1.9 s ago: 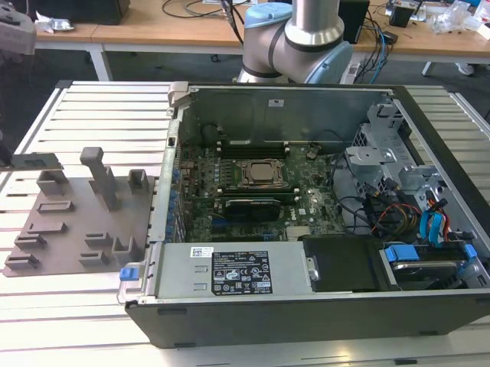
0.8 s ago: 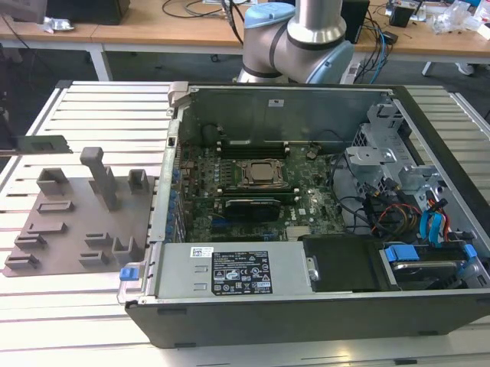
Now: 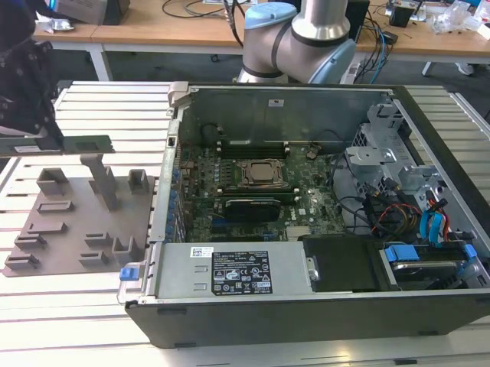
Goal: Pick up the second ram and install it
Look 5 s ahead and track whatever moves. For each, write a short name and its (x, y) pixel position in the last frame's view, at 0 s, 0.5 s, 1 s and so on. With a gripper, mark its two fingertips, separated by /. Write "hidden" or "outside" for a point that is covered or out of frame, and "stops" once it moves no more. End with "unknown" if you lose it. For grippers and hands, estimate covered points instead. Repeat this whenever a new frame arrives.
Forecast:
green RAM stick: (51, 145) (80, 145) (109, 145) (135, 145) (157, 145) (175, 145) (192, 145) (210, 145) (233, 145) (255, 145) (275, 145)
black robot gripper: (50, 150)/(52, 144) (79, 149)/(82, 144) (108, 149)/(110, 144) (135, 149)/(137, 144) (158, 149)/(159, 144) (176, 149)/(178, 144) (193, 149)/(194, 144) (212, 149)/(213, 144) (235, 149)/(235, 143) (258, 149)/(258, 143) (279, 149)/(278, 143)

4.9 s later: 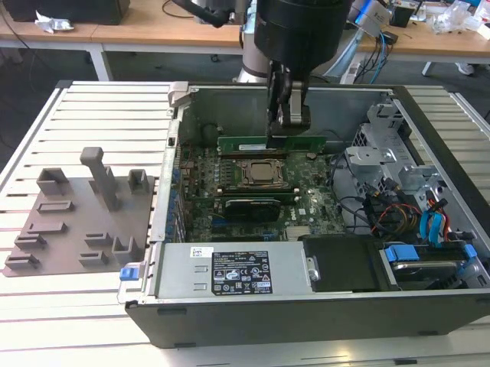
green RAM stick: (273, 145) (284, 146) (294, 147) (303, 148) (301, 144) (301, 144) (299, 148) (297, 154) (295, 155) (294, 157) (293, 159)
black robot gripper: (276, 148)/(276, 143) (288, 149)/(287, 144) (299, 151)/(297, 145) (307, 151)/(306, 145) (305, 147)/(304, 141) (305, 147)/(304, 142) (304, 151)/(303, 146) (302, 158)/(300, 152) (299, 158)/(298, 153) (297, 160)/(296, 155) (296, 162)/(294, 157)

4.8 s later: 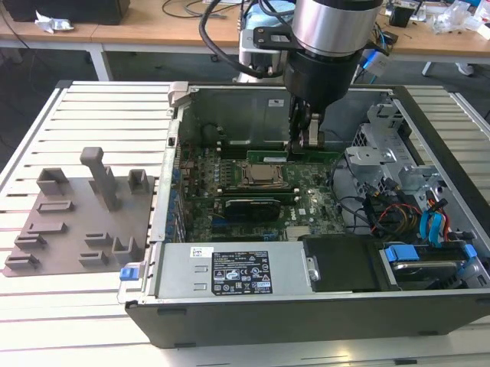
green RAM stick: (293, 158) (292, 161) (291, 164) (289, 167) (288, 170) (285, 171) (280, 170) (277, 171) (271, 177) (263, 183) (262, 185)
black robot gripper: (296, 161)/(295, 156) (295, 164)/(294, 159) (294, 167)/(293, 162) (292, 170)/(292, 165) (292, 173)/(291, 168) (288, 174)/(288, 170) (283, 173)/(282, 168) (279, 174)/(279, 170) (273, 180)/(272, 176) (265, 186)/(265, 181) (263, 188)/(263, 183)

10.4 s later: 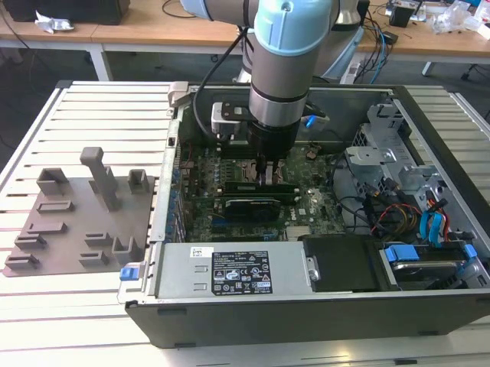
black robot gripper: (261, 191)/(261, 187) (261, 192)/(261, 187) (261, 192)/(261, 187) (262, 192)/(262, 187) (262, 193)/(262, 187) (262, 195)/(262, 187) (262, 189)/(262, 181) (263, 181)/(263, 173) (265, 179)/(265, 173) (269, 179)/(269, 175) (284, 181)/(283, 177)

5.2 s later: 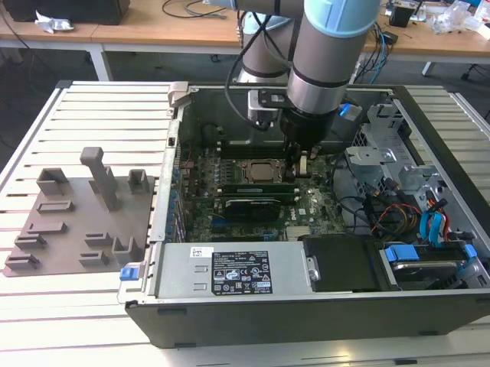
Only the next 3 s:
black robot gripper: (289, 182)/(289, 178) (291, 186)/(291, 182) (281, 185)/(281, 181) (263, 184)/(263, 180) (251, 187)/(251, 183) (246, 188)/(246, 185) (255, 186)/(255, 182)

